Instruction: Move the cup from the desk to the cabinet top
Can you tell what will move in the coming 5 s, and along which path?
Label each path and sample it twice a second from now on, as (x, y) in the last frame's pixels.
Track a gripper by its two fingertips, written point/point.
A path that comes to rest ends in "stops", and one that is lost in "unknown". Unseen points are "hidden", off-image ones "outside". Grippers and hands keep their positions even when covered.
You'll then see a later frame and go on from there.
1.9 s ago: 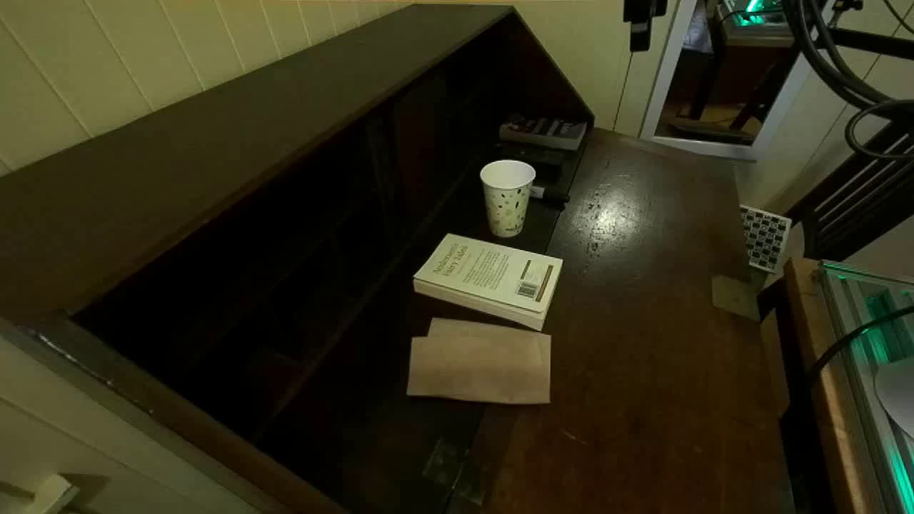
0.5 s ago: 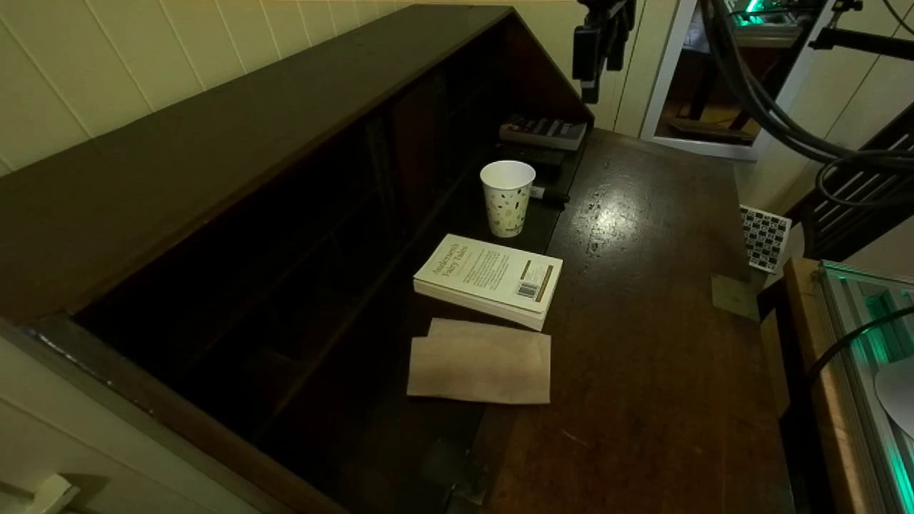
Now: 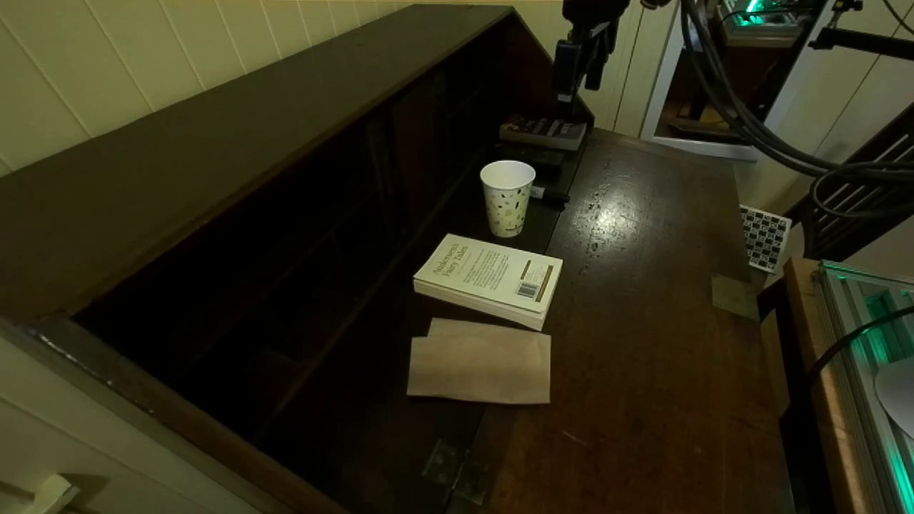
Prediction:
gripper: (591, 88)/(567, 113) (590, 88)/(565, 113) (562, 82)/(535, 103) (559, 105)/(530, 120) (566, 123)/(538, 139) (564, 131)/(536, 146) (563, 136)/(536, 153) (558, 140)/(530, 156) (546, 151)/(518, 165) (533, 169)/(520, 174) (524, 159)/(523, 160)

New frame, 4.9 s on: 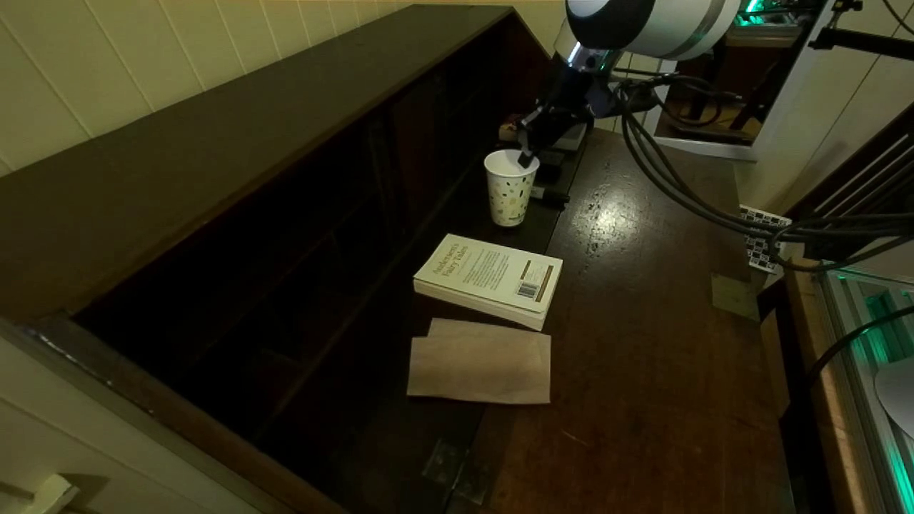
patterned white paper cup: (510, 186) (507, 139) (508, 89) (519, 47) (521, 38) (521, 35) (513, 17) (498, 5) stops
gripper: (524, 164)/(523, 164) (518, 127)/(517, 127) (526, 66)/(524, 66) (540, 19)/(539, 19) (541, 17)/(540, 17) (541, 14)/(540, 14) outside outside outside stops

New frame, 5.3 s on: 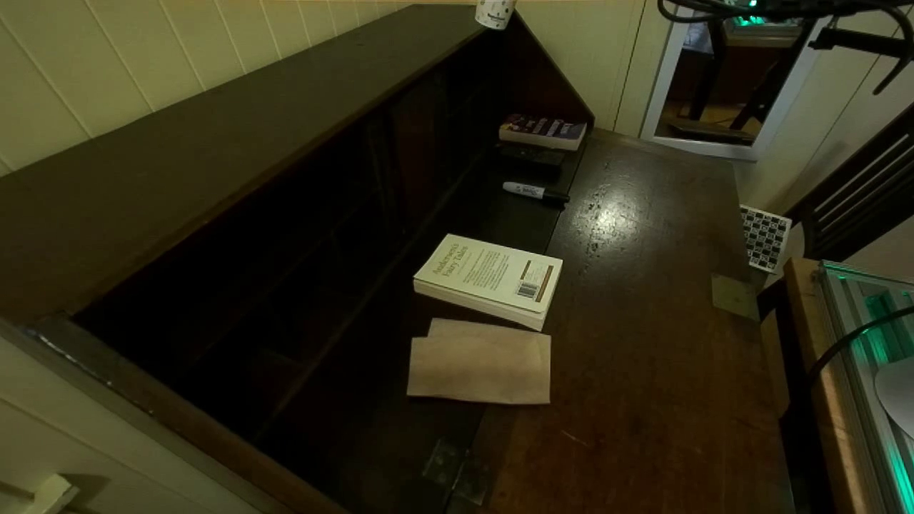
patterned white paper cup: (497, 1) (496, 1) (486, 1) (471, 3) (460, 3) (446, 4) (436, 7) (426, 9) stops
gripper: outside outside outside outside outside (470, 3)/(459, 1) (465, 13)/(442, 10) outside outside outside outside

